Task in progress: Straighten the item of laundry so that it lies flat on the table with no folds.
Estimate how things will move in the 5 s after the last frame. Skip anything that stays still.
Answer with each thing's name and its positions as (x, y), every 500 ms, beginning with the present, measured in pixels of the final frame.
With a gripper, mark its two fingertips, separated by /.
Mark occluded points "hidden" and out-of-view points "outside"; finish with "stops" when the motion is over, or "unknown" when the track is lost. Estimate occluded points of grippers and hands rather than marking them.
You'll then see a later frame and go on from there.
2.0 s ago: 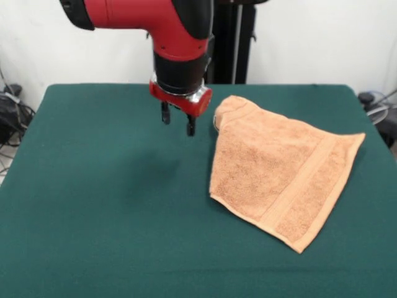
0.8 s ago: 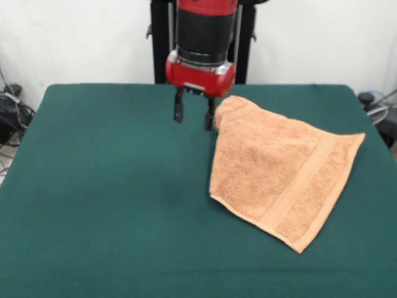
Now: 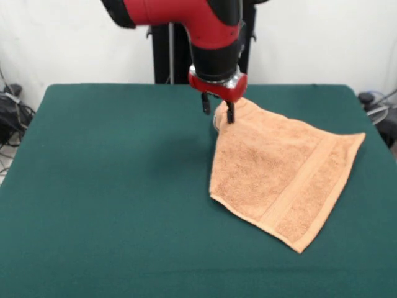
orange towel: (279, 169) (280, 169) (281, 169) (281, 169) (281, 169) (280, 169) (278, 176) (281, 186) (294, 200) (297, 202) (297, 202)
gripper: (232, 121)/(215, 115) (248, 124)/(231, 119) (256, 128)/(239, 124) (256, 130)/(238, 126) (246, 127)/(245, 127) (242, 124)/(242, 124) (227, 129)/(227, 129) (221, 152)/(218, 152) (258, 167)/(245, 170) (336, 166)/(321, 170) (213, 199)/(188, 196)

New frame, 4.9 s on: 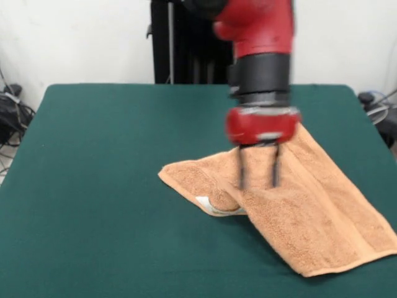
orange towel: (297, 202) (297, 202) (298, 202) (298, 202) (299, 203) (304, 203) (312, 203) (314, 204) (317, 201) (329, 191) (329, 190)
gripper: (300, 178)/(280, 182) (179, 196)/(158, 188) (185, 201)/(163, 192) (184, 205)/(163, 196) (186, 204)/(164, 195) (221, 205)/(197, 208) (248, 208)/(226, 216) (249, 209)/(226, 217) (250, 208)/(227, 216) (272, 170)/(251, 177) (276, 128)/(254, 133)

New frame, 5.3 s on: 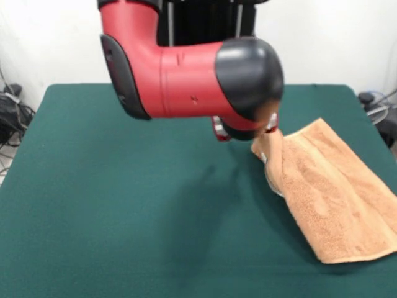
orange towel: (329, 191) (328, 191) (316, 193) (316, 193) (316, 193) (316, 194) (316, 194) (314, 196) (314, 196) (314, 196) (313, 199)
gripper: (254, 134)/(233, 139) (251, 150)/(229, 153) (277, 138)/(253, 142) (289, 131)/(263, 135) (269, 182)/(244, 185) (273, 210)/(249, 213) (273, 210)/(250, 214) (260, 214)/(259, 214) (259, 214)/(259, 214) (259, 214)/(259, 214) (265, 214)/(265, 214)

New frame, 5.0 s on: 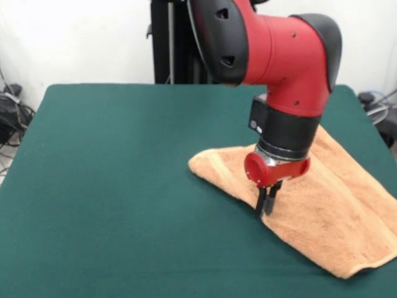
orange towel: (313, 199) (313, 215) (299, 224) (285, 226) (285, 219) (283, 210) (275, 201) (251, 205) (222, 207) (222, 203) (216, 190)
gripper: (263, 213)/(263, 213) (279, 225)/(279, 225) (260, 218)/(260, 218) (241, 210)/(241, 210) (268, 197)/(268, 197) (272, 179)/(272, 179) (268, 165)/(268, 165) (227, 161)/(227, 161) (191, 151)/(191, 151) (199, 149)/(199, 149) (212, 150)/(212, 150)

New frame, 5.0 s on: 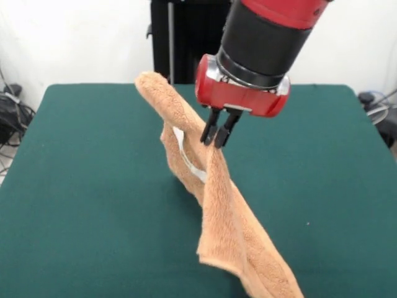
orange towel: (216, 190) (215, 178) (230, 173) (290, 177) (303, 184) (287, 186) (281, 185) stops
gripper: (213, 148)/(213, 148) (218, 128)/(218, 128) (240, 127)/(240, 127) (301, 118)/(301, 118) (303, 117)/(303, 117) (276, 122)/(276, 122) (262, 137)/(245, 132) (262, 138)/(240, 132) (254, 146)/(231, 140) (205, 167)/(181, 161) (174, 181)/(150, 175)

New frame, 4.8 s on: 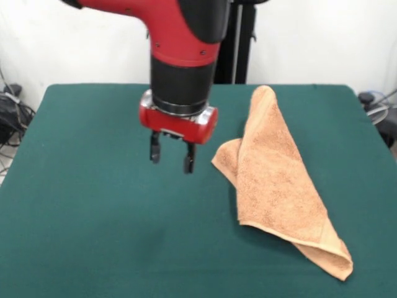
orange towel: (280, 185) (280, 185) (280, 185) (280, 185) (280, 185) (282, 185) (296, 188) (293, 188) (293, 188) (295, 188) (297, 192)
gripper: (182, 172)/(158, 165) (179, 190)/(154, 184) (197, 193)/(174, 189) (198, 178)/(177, 174) (200, 169)/(179, 166) (228, 159)/(207, 158) (256, 142)/(236, 142) (248, 146)/(228, 145) (248, 145)/(229, 145) (255, 133)/(235, 132) (267, 127)/(244, 125)

